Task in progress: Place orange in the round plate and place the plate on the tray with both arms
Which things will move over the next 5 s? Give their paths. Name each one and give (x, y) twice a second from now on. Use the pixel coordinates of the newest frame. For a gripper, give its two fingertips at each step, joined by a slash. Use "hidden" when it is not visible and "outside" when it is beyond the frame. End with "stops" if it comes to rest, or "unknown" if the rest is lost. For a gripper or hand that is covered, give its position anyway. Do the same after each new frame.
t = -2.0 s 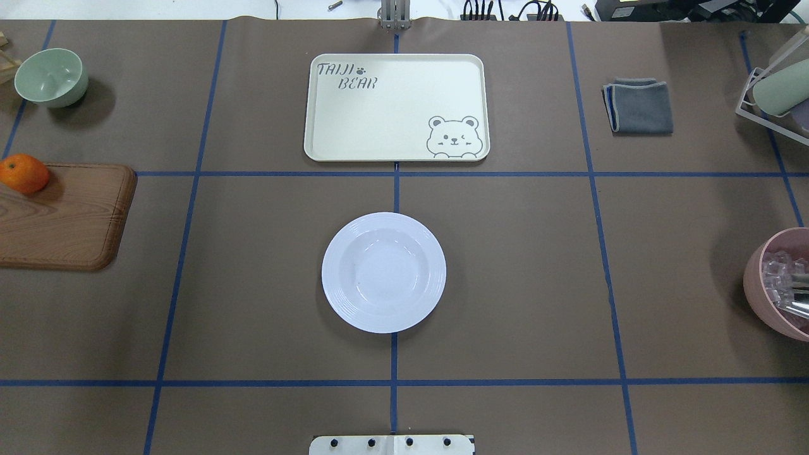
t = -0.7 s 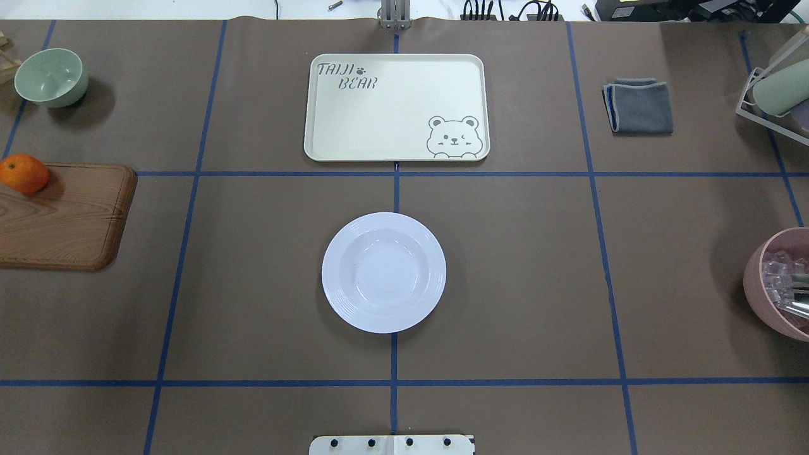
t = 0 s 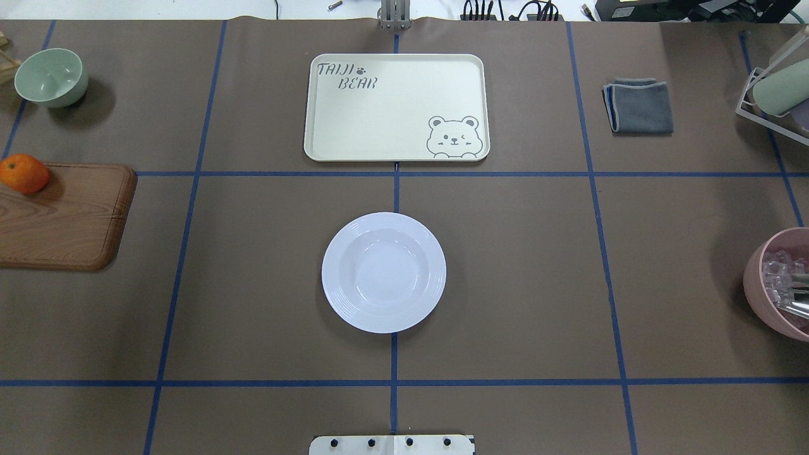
orange: (24, 173) (24, 173) (24, 173) (24, 173) (25, 173) (27, 173) (29, 173) (29, 173) (29, 173) (33, 167) (38, 160)
robot's left gripper: outside outside outside outside/(37, 160) outside/(47, 165) (7, 162)/(52, 164) outside/(43, 156) outside/(33, 155) outside/(37, 161) (5, 175)/(50, 177) (13, 176)/(50, 179)

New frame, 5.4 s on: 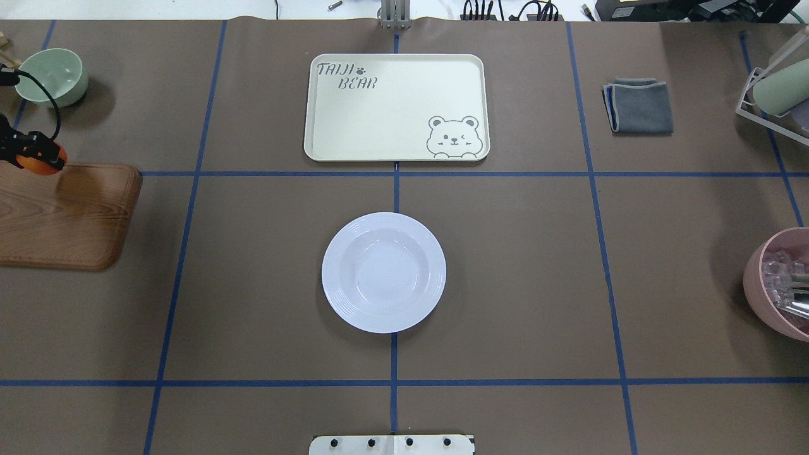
orange: (42, 155) (120, 130) (259, 176) (348, 227) (370, 249) (377, 260) (378, 268) stops
robot's left gripper: (24, 161)/(58, 163) (95, 128)/(131, 122) (253, 189)/(292, 177) (345, 246)/(383, 235) (358, 264)/(393, 255) (357, 271)/(395, 263) (337, 254)/(385, 245) (235, 162)/(288, 155) (169, 111)/(222, 101) (151, 100)/(204, 89) (150, 100)/(202, 89)
robot's right gripper: outside outside outside outside outside outside (716, 128)/(760, 142) (556, 170)/(595, 190) (454, 205)/(489, 227) (436, 237)/(464, 256) (429, 255)/(456, 272)

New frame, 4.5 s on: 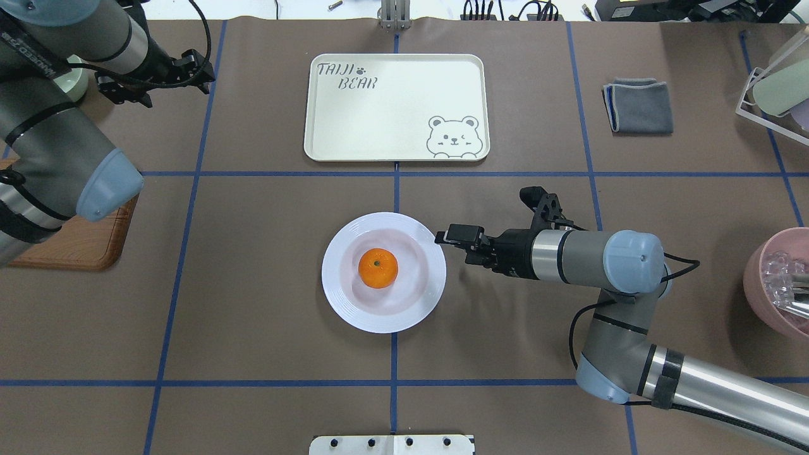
orange: (378, 268) (378, 268) (378, 268) (377, 268) (370, 266) (352, 259) (317, 230) (323, 160) (351, 104) (378, 73) (388, 80)
white round plate: (384, 272) (384, 272) (384, 272) (382, 272) (376, 271) (359, 264) (334, 240) (338, 173) (362, 115) (387, 82) (396, 88)
robot's left gripper: (151, 100)/(204, 89) (150, 100)/(202, 89) (148, 104)/(200, 93) (144, 109)/(197, 98) stops
robot's right gripper: (436, 237)/(464, 256) (429, 255)/(456, 272) (416, 265)/(442, 282) (399, 268)/(426, 285) (388, 267)/(417, 285) (377, 259)/(401, 275) (370, 250)/(373, 252) (368, 190)/(370, 193) (394, 116)/(395, 119) (416, 96)/(417, 100) (426, 106)/(431, 113)

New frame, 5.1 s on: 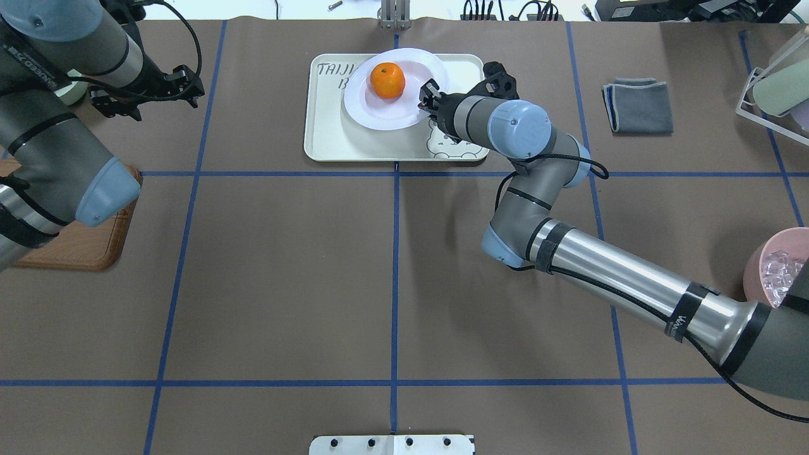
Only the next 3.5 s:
robot's left gripper: (139, 113)/(191, 102) (136, 114)/(188, 103) (107, 124)/(161, 116) (3, 142)/(61, 142) outside outside outside outside
robot's right gripper: (429, 106)/(437, 115) (484, 107)/(522, 127) (631, 132)/(683, 129) (796, 163)/outside outside outside outside outside

